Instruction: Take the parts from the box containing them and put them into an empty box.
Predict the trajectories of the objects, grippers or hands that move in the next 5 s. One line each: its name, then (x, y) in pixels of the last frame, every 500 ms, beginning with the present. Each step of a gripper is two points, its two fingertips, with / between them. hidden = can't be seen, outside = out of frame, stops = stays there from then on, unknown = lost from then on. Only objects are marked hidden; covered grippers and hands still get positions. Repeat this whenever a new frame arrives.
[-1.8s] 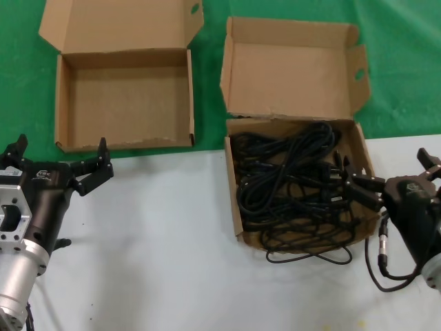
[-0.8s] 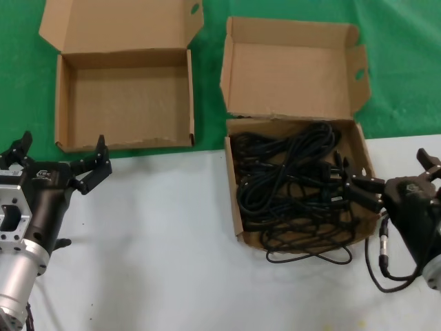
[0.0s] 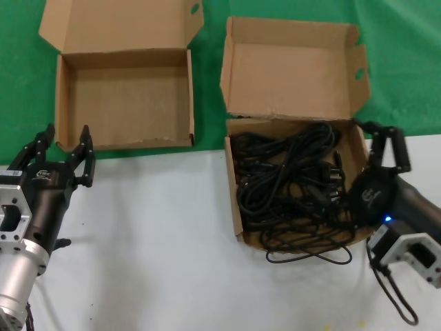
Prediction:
bundled black power cord: (288, 168) (288, 168) (288, 168) (288, 168) (285, 164) (282, 160) (273, 150) (250, 128) (215, 96) (166, 69) (183, 84)
robot's left gripper: (49, 127)/(86, 129) (62, 126)/(75, 126) (66, 125)/(71, 126) stops
robot's right gripper: (309, 191)/(349, 125) (293, 199)/(290, 140) (294, 192)/(283, 136) (285, 188)/(274, 141) (280, 180)/(273, 150) (276, 176)/(273, 162) (268, 170)/(268, 161) (259, 135)/(260, 126) (226, 106)/(226, 96) (171, 82)/(171, 71) (177, 91)/(178, 74)

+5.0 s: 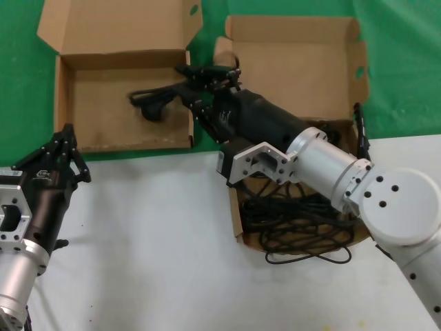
robot's left gripper: (66, 125)/(71, 126) (66, 125)/(71, 126) (66, 125)/(71, 126) (61, 126)/(75, 126) (50, 128)/(82, 129) (32, 133)/(94, 135) (24, 137)/(97, 139) (20, 139)/(98, 141) stops
robot's right gripper: (177, 91)/(178, 74) (183, 93)/(186, 60) (187, 107)/(192, 49) (196, 117)/(210, 46) (219, 124)/(255, 56) (247, 131)/(300, 74) (280, 140)/(344, 99) (317, 151)/(387, 129) (339, 159)/(410, 147) stops

